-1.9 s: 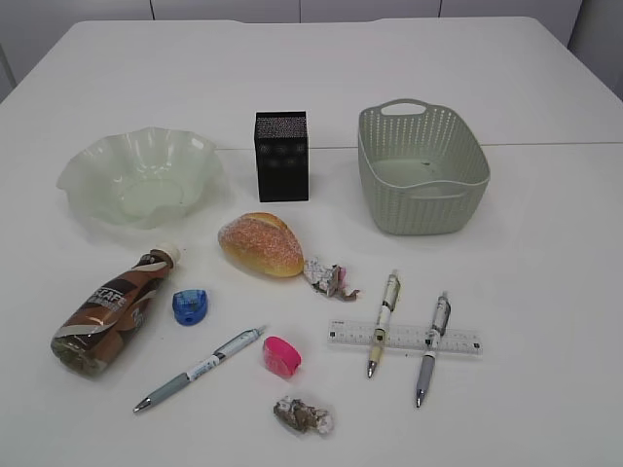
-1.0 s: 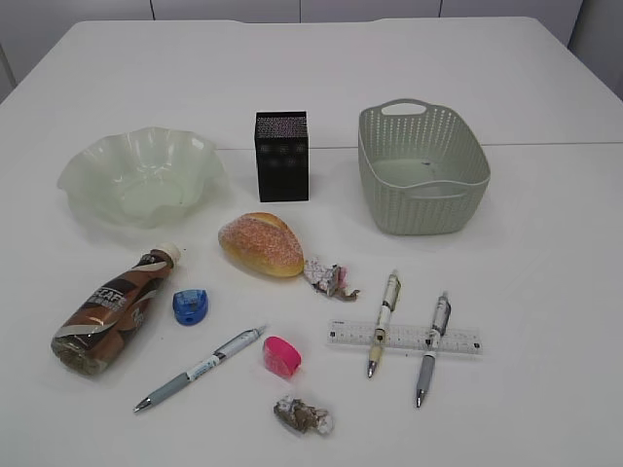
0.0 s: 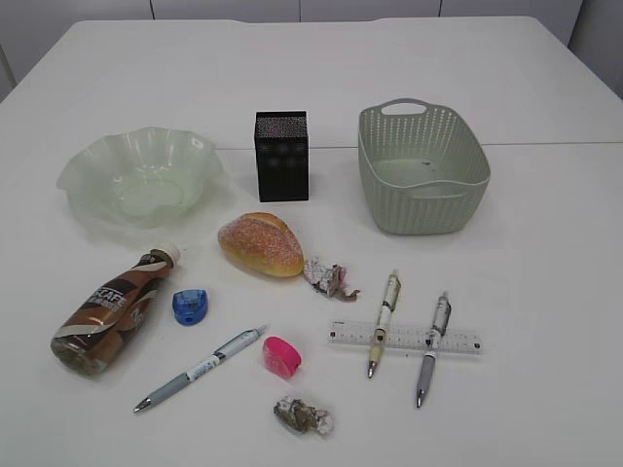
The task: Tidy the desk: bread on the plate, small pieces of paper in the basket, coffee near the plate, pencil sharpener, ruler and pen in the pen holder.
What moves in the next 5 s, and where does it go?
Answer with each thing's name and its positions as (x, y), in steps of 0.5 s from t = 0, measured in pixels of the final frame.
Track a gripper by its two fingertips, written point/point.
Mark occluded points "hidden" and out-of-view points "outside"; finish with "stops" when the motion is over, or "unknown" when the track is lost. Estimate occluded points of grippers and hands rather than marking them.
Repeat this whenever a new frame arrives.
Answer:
sugared bread roll: (261, 244) (261, 244) (261, 244) (261, 244) (261, 244) (261, 244) (261, 244) (263, 243) (267, 241) (284, 234) (284, 238)
robot's left gripper: outside outside (49, 98)/(94, 65) (153, 111)/(198, 79) (235, 187)/(275, 156) (264, 176)/(292, 140) (240, 215)/(270, 179) (245, 239)/(281, 195) (250, 247)/(284, 202) (272, 244)/(302, 202) (284, 244)/(294, 230)

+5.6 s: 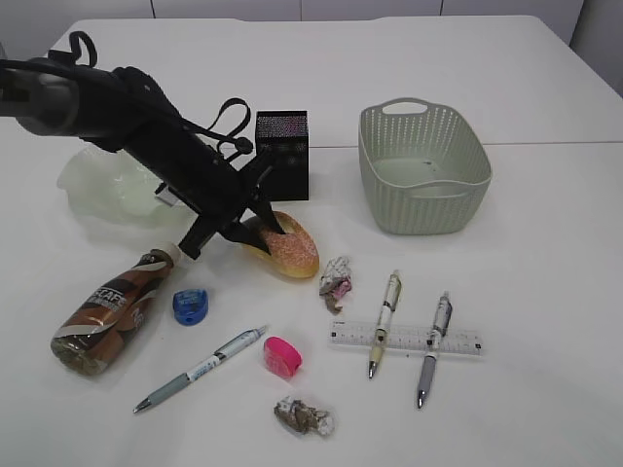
sugared bread roll: (280, 244) (262, 237) (242, 167) (150, 171) (116, 170) (115, 150) (128, 169) (145, 171) stops
robot's left gripper: (273, 247)/(281, 237) (250, 242)/(260, 233) (227, 166)/(237, 158) (137, 166)/(149, 161) (102, 166)/(115, 163) (103, 145)/(115, 143) (94, 143)/(137, 140) (84, 146)/(132, 142) (53, 51)/(103, 40) outside outside
robot's right gripper: outside outside outside outside outside outside outside outside outside outside (462, 212)/(525, 221)

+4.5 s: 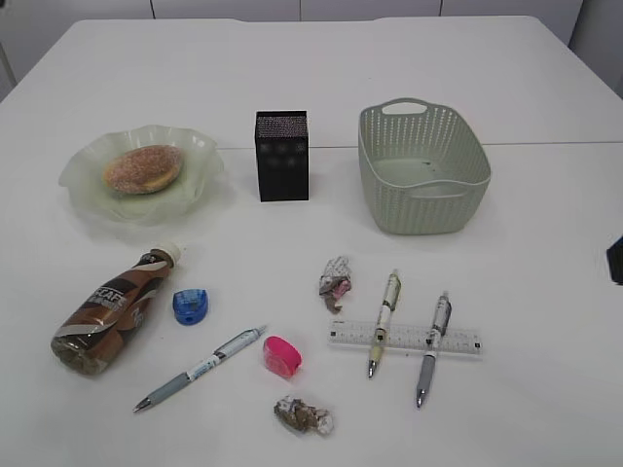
crumpled pink and white paper: (336, 283) (336, 283) (336, 283) (336, 283) (336, 283) (336, 283) (336, 283) (336, 281) (333, 279) (317, 244) (373, 190)
robot's right gripper: (621, 275)/outside (454, 210)/(517, 218) (331, 207)/(382, 202) (320, 242)/(365, 235) (319, 258)/(354, 251) (323, 282)/(358, 274) (315, 299)/(349, 291) (316, 296)/(347, 288) (324, 295)/(338, 291) (318, 258)/(318, 258) (322, 201)/(322, 201)

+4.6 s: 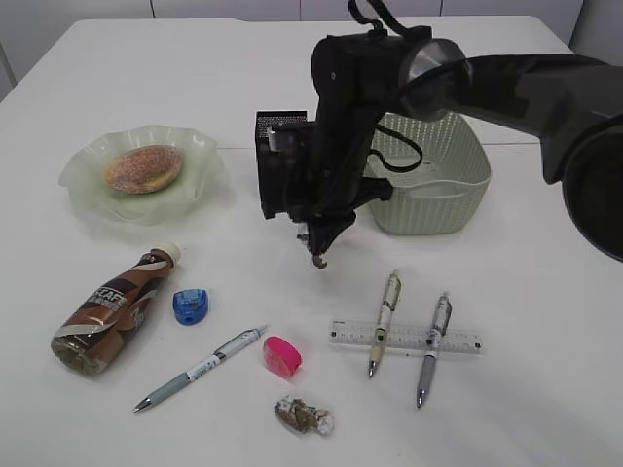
crumpled pink and white paper: (314, 239) (380, 183) (447, 127) (441, 141) (418, 165) (421, 183) (421, 183) (421, 183) hidden hidden hidden
robot's right gripper: (315, 250)/(315, 250) (331, 187)/(331, 187) (450, 123)/(450, 123) (435, 128)/(452, 131) (414, 138)/(458, 146) (409, 128)/(453, 136) (424, 114)/(469, 114) (399, 177)/(451, 164) (345, 331)/(391, 297) (322, 392)/(366, 354) (292, 430)/(335, 384)

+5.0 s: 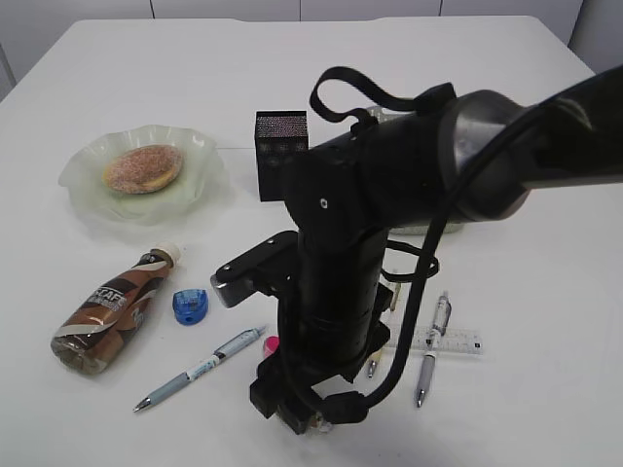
crumpled brown and white paper: (304, 415) (304, 415) (304, 415) hidden hidden hidden hidden hidden hidden (315, 424) (289, 309)
robot's right gripper: (292, 430)/(335, 384) (282, 428)/(324, 383) (277, 427)/(319, 383) (281, 439)/(323, 395) (282, 446)/(324, 402) (277, 450)/(320, 406) (278, 449)/(320, 407) (287, 450)/(318, 419) (297, 443)/(309, 430) (306, 435)/(313, 429) (293, 422)/(302, 415)

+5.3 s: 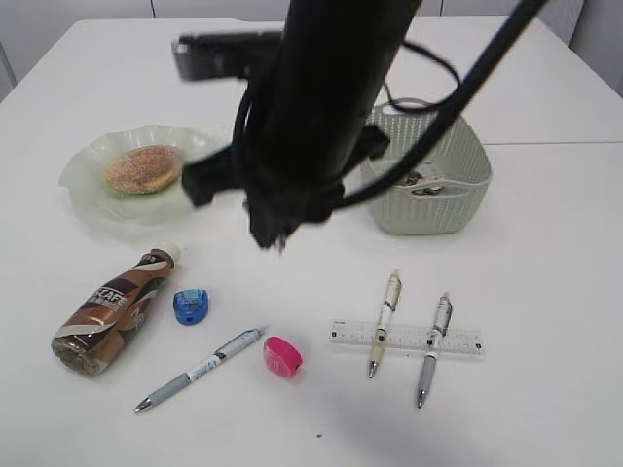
crumpled brown and white paper: (272, 232) (364, 104) (423, 129) (424, 186) stops
robot's left gripper: outside outside outside outside outside outside outside (42, 221)/(92, 226) (100, 248)/(146, 261) (103, 278)/(148, 292) (107, 301)/(150, 315)
robot's right gripper: (263, 231)/(273, 228) (361, 107)/(368, 106) (414, 138)/(420, 138) (408, 131)/(454, 131) (430, 81)/(473, 82) outside outside outside outside stops

